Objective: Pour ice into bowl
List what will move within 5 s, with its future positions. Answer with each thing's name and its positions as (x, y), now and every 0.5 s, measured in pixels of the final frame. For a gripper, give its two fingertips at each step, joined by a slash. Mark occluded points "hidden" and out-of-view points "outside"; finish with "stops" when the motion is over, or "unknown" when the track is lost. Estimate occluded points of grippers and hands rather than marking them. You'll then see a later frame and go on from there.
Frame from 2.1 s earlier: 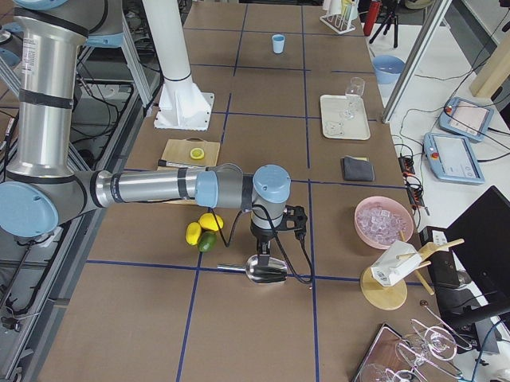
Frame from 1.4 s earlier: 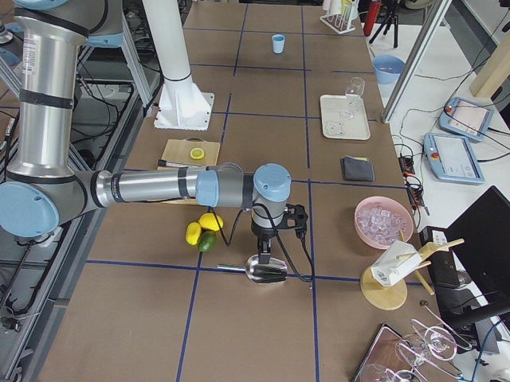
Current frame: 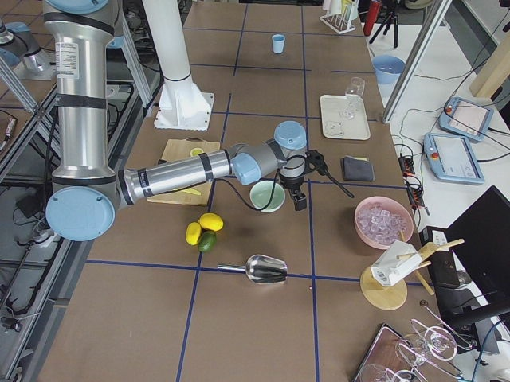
pale green bowl: (267, 196) (267, 196) (267, 196) (267, 196) (274, 173) (281, 132) (282, 109) (279, 94) (277, 84) stops
robot's right gripper: (287, 189)/(298, 210) (281, 194)/(291, 213) (274, 202)/(281, 216) (272, 207)/(273, 209) (279, 185)/(279, 186) (284, 146)/(284, 146) (281, 109)/(281, 110) (279, 92)/(279, 92) (277, 92)/(277, 92) (278, 86)/(278, 93) (296, 79)/(298, 92)

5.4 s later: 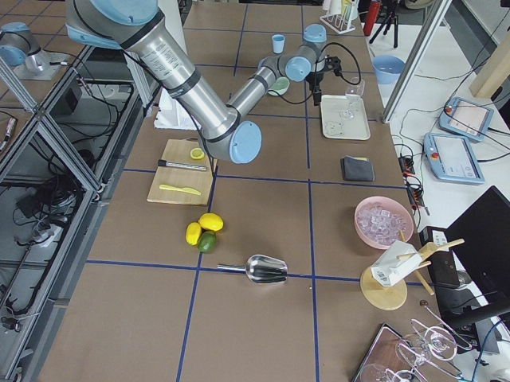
robot's left gripper: outside outside outside outside (300, 5)/(294, 11) (285, 16)/(281, 22) (276, 25)/(274, 33) (273, 31)/(271, 39) (273, 38)/(272, 46) (274, 43)/(273, 51) (279, 42)/(278, 51)
robot's right gripper: (312, 92)/(316, 106) (324, 137)/(336, 153) (318, 195)/(334, 215) (301, 218)/(314, 242) (293, 223)/(304, 248) (290, 225)/(300, 251) stops

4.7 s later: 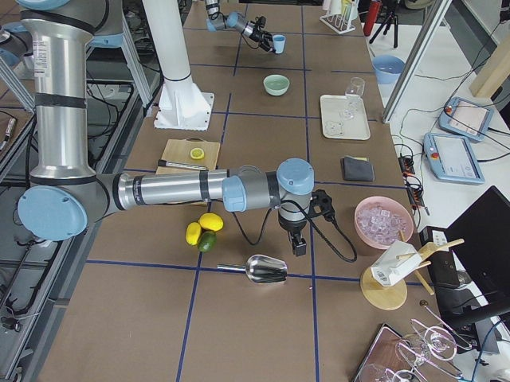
light blue cup: (278, 44) (279, 43) (280, 43) (281, 44) (281, 44) (282, 43) (284, 43) (285, 43) (286, 42) (285, 48) (280, 59)
robot's left gripper: (275, 45)/(274, 54) (280, 41)/(280, 49) (282, 44)/(282, 52) (283, 46)/(283, 53) (283, 48)/(282, 53) (286, 46)/(282, 52) (287, 47)/(283, 53) (289, 46)/(284, 54) (292, 42)/(287, 52) (294, 48)/(289, 59) (288, 60)/(283, 71)
robot's right gripper: (287, 226)/(296, 252) (288, 226)/(297, 251) (288, 226)/(298, 251) (289, 225)/(298, 251) (290, 225)/(300, 250) (281, 232)/(287, 259) (265, 246)/(268, 274) (263, 247)/(265, 276) (261, 248)/(263, 277) (259, 250)/(260, 278) (257, 250)/(259, 279)

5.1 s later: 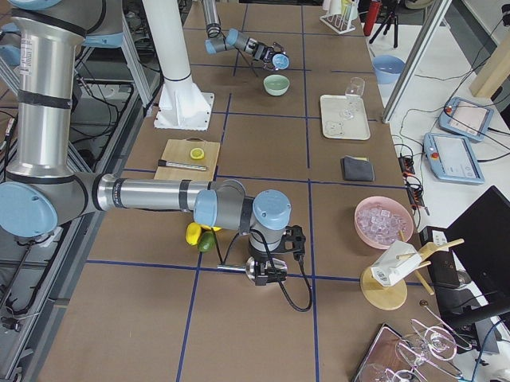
light blue cup: (280, 61) (279, 64) (278, 65) (278, 65) (278, 65) (279, 63) (279, 59) (279, 55) (276, 54) (272, 52) (271, 48)
robot's left gripper: (287, 61)/(282, 72) (286, 62)/(281, 72) (286, 63)/(282, 71) (286, 64)/(282, 71) (286, 64)/(282, 71) (286, 61)/(283, 67) (286, 61)/(283, 66) (286, 52)/(283, 61) (283, 47)/(279, 60) (277, 53)/(272, 61) (277, 54)/(272, 59)

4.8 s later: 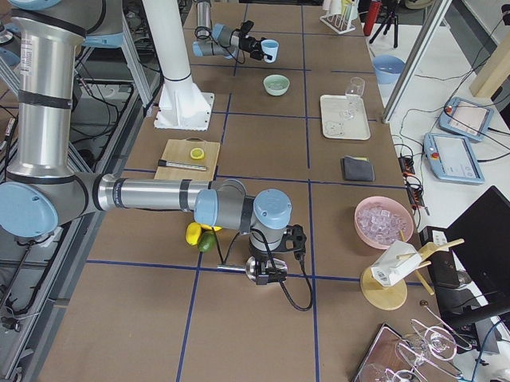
light blue cup: (269, 51) (274, 44) (278, 37) (282, 32) (284, 33) (284, 35) (285, 39) (285, 40) (284, 41) stops
robot's left gripper: (276, 54)/(272, 60) (277, 52)/(273, 57) (281, 42)/(278, 48) (286, 36)/(284, 41) (288, 34)/(287, 40) (287, 37)/(286, 44) (288, 42)/(287, 48) (287, 43)/(287, 49) (286, 43)/(286, 50) (286, 42)/(284, 50) (284, 38)/(283, 47)

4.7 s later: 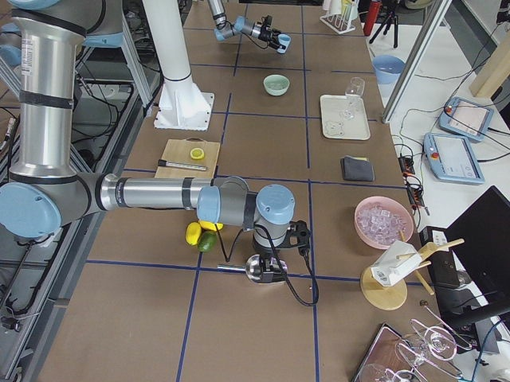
robot's left gripper: (285, 41)/(284, 50) (283, 36)/(281, 44) (283, 35)/(280, 42) (283, 34)/(279, 42) (293, 19)/(286, 29) outside/(294, 6) outside outside outside stops
robot's right gripper: (262, 247)/(264, 276) (262, 247)/(264, 276) (263, 247)/(265, 276) (263, 247)/(265, 275) (264, 243)/(267, 272) (270, 227)/(274, 255) (276, 209)/(282, 236) (284, 185)/(293, 210) (298, 138)/(309, 160) (292, 93)/(301, 112) (286, 78)/(291, 94)

